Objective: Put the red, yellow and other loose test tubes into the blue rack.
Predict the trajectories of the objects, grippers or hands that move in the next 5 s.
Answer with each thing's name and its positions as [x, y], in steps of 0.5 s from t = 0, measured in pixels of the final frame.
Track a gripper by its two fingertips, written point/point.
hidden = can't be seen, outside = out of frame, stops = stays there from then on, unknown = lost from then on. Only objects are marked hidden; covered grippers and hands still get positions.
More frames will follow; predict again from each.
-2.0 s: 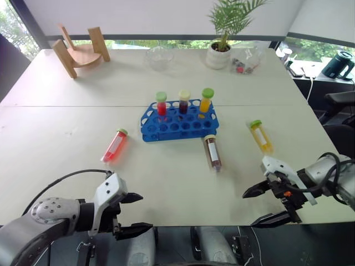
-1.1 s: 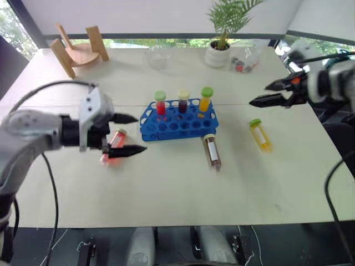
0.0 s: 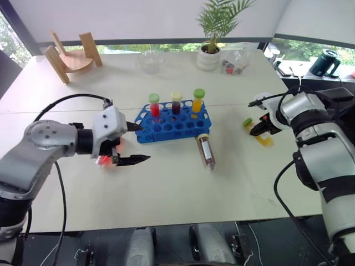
yellow test tube with green cap: [258, 132] [231, 118] [198, 101] [200, 105] [200, 109] [199, 114] [198, 116] [199, 119] [203, 121] [201, 120] [203, 117]
brown test tube with cream cap: [207, 151] [205, 151] [204, 151] [204, 151] [204, 151] [204, 151] [203, 150] [212, 151] [229, 151] [226, 144] [172, 110]
left gripper: [144, 129]/[151, 157] [135, 130]/[144, 157] [129, 131]/[138, 157] [129, 131]/[138, 157] [131, 133]/[140, 159] [133, 135]/[141, 161] [132, 143]/[139, 170] [146, 145]/[155, 172] [156, 147]/[166, 174] [145, 142]/[154, 167] [125, 128]/[133, 151]
right gripper: [255, 128]/[250, 134] [231, 113]/[223, 116] [205, 95]/[191, 97] [207, 98]/[194, 100] [213, 96]/[197, 104] [219, 95]/[200, 108] [222, 99]/[204, 116] [218, 124]/[207, 135] [224, 145]/[219, 152] [223, 137]/[216, 142] [180, 99]/[163, 105]

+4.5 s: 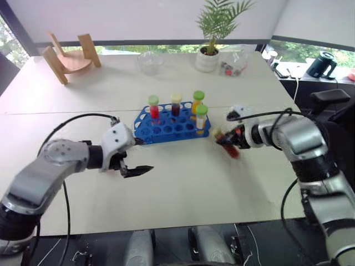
yellow test tube with green cap: [201, 120] [203, 117] [202, 117] [203, 117] [204, 117] [205, 117] [203, 117] [206, 117] [214, 117] [209, 118] [208, 117]
brown test tube with cream cap: [226, 144] [172, 110] [178, 110] [178, 112] [180, 116] [182, 119] [180, 119] [183, 119] [190, 119] [186, 119] [185, 119]
red test tube with green cap: [108, 151] [108, 150] [106, 150] [108, 150] [109, 149] [110, 149] [108, 149] [114, 139] [127, 116] [158, 92] [163, 107]
left gripper: [145, 142]/[154, 167] [125, 128]/[133, 151] [129, 128]/[136, 152] [131, 129]/[139, 154] [118, 114]/[123, 128] [104, 100]/[108, 103] [114, 128]/[116, 134] [121, 133]/[123, 138] [131, 113]/[133, 116] [153, 84]/[165, 89] [158, 101]/[170, 105]
right gripper: [223, 137]/[216, 142] [180, 99]/[163, 105] [185, 100]/[169, 104] [185, 104]/[170, 109] [181, 93]/[163, 111] [178, 82]/[155, 114] [171, 124]/[163, 160] [177, 137]/[171, 170] [195, 135]/[185, 160] [210, 130]/[201, 150] [214, 130]/[204, 149]

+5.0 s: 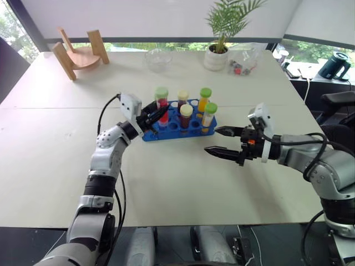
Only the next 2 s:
red test tube with green cap: [163, 107] [161, 110] [162, 118] [161, 122] [159, 122]
left gripper: [158, 101]/[170, 105] [155, 103]/[168, 109] [156, 112]/[169, 118] [149, 123]/[164, 136] [124, 162]/[136, 181]
right gripper: [214, 130]/[204, 149] [214, 129]/[204, 148] [213, 129]/[203, 148] [214, 138]/[205, 156] [227, 165]/[221, 184]

